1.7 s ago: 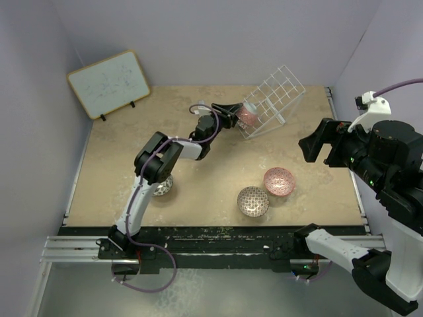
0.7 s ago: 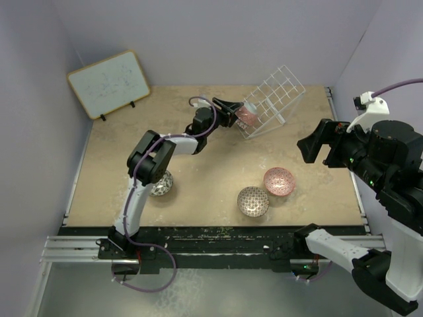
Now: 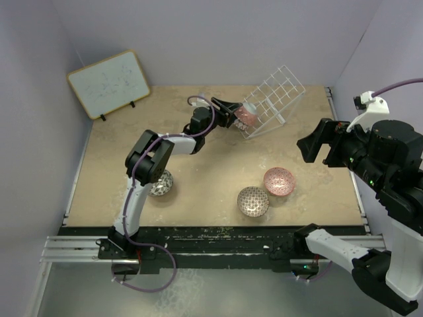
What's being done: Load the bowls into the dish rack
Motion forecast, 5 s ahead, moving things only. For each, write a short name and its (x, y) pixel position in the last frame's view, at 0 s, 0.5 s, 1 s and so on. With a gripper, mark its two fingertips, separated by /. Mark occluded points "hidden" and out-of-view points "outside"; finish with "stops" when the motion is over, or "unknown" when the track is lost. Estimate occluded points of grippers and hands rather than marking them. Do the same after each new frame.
robot's left gripper: (237, 113)/(240, 104) (236, 114)/(239, 105) (234, 113)/(237, 104) (229, 112)/(233, 103) (226, 113)/(229, 104) (227, 110)/(231, 102) (233, 100)/(238, 92) (239, 97)/(246, 90) (240, 105)/(248, 98) (238, 106)/(247, 100) (234, 113)/(244, 107)

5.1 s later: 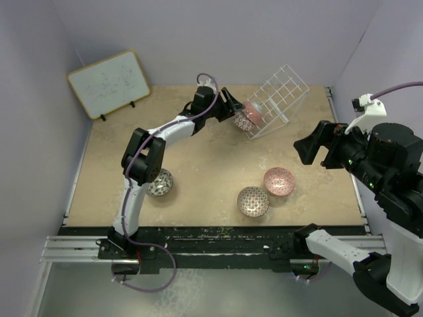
pink bowl with dark floral interior: (157, 182) (157, 182) (157, 182) (157, 182) (157, 182) (157, 182) (157, 182) (156, 181) (161, 176) (205, 140) (243, 109)
robot's left gripper: (234, 113)/(243, 107) (230, 110)/(240, 103) (208, 109)/(225, 105) (182, 142)/(202, 141) (166, 170)/(183, 169) (165, 178)/(174, 177) (167, 180)/(175, 180) (169, 182)/(173, 182) (176, 177)/(176, 177) (215, 136)/(215, 136) (249, 99)/(249, 99)
robot's right gripper: (296, 140)/(324, 141) (294, 138)/(322, 138) (290, 137)/(317, 137) (286, 139)/(312, 138) (285, 141)/(310, 140) (284, 142)/(309, 141) (285, 144)/(310, 143) (287, 145)/(313, 144) (289, 144)/(314, 143) (294, 141)/(321, 141) (301, 136)/(329, 138)

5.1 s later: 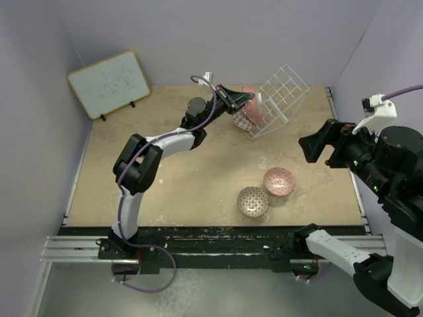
pink bowl with dark floral interior: (252, 102) (259, 91) (261, 97) (263, 98) (262, 100) (259, 105) (257, 107) stops
robot's left gripper: (252, 94)/(252, 94) (257, 84)/(257, 84) (260, 85)/(260, 85) (260, 91)/(260, 91) (258, 93)/(258, 93) (254, 97)/(254, 97) (251, 100)/(251, 100) (251, 101)/(249, 97) (248, 103)/(247, 94) (243, 105)/(244, 94) (235, 105)/(236, 92)

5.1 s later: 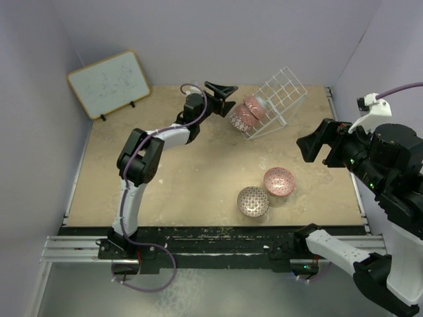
brown and white lattice bowl: (253, 201) (253, 201) (253, 201) (253, 201) (253, 201) (253, 201) (253, 201) (253, 199) (248, 194) (246, 169) (252, 130)
robot's left gripper: (234, 102)/(236, 88) (236, 99)/(241, 86) (233, 110)/(237, 104) (227, 134)/(237, 132) (242, 191)/(252, 200) (257, 208)/(267, 222) (261, 206)/(268, 217) (262, 207)/(265, 212) (262, 206)/(262, 206) (252, 179)/(252, 179) (261, 129)/(261, 129)
robot's right gripper: (299, 137)/(327, 139) (299, 137)/(327, 139) (302, 139)/(330, 140) (302, 141)/(330, 142) (300, 142)/(328, 142) (302, 140)/(329, 141) (304, 140)/(331, 141) (305, 141)/(332, 142) (307, 142)/(335, 143) (310, 143)/(338, 144) (315, 139)/(343, 140)

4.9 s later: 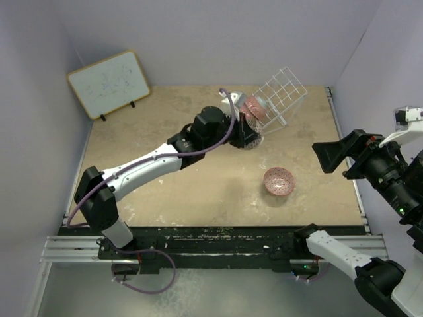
brown and white lattice bowl: (249, 134) (277, 103) (273, 95) (265, 89) (264, 93) (267, 97) (267, 97) (266, 97) (265, 98) (265, 98) (264, 101)
robot's left gripper: (259, 135)/(259, 135) (278, 100)/(278, 100) (274, 89)/(274, 89) (260, 83)/(260, 83) (257, 82)/(257, 82) (262, 88)/(262, 88) (260, 88)/(260, 88) (259, 88)/(259, 88) (258, 88)/(258, 88) (258, 89)/(258, 88) (257, 95)/(257, 93)
robot's right gripper: (315, 140)/(343, 142) (309, 132)/(338, 134) (309, 130)/(338, 132) (307, 128)/(337, 130) (307, 129)/(336, 131) (309, 132)/(339, 134) (309, 134)/(339, 135) stops

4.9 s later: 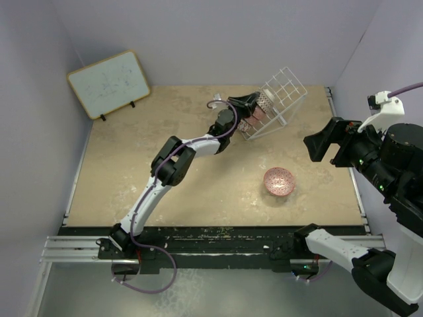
robot's left gripper: (257, 95)/(257, 93) (257, 96)/(256, 89) (256, 98)/(256, 81) (253, 100)/(256, 83) (246, 102)/(252, 85) (230, 99)/(243, 88) (273, 155)/(290, 163) (278, 183)/(291, 195) (287, 189)/(293, 198) (286, 188)/(288, 189) (288, 187)/(289, 188)

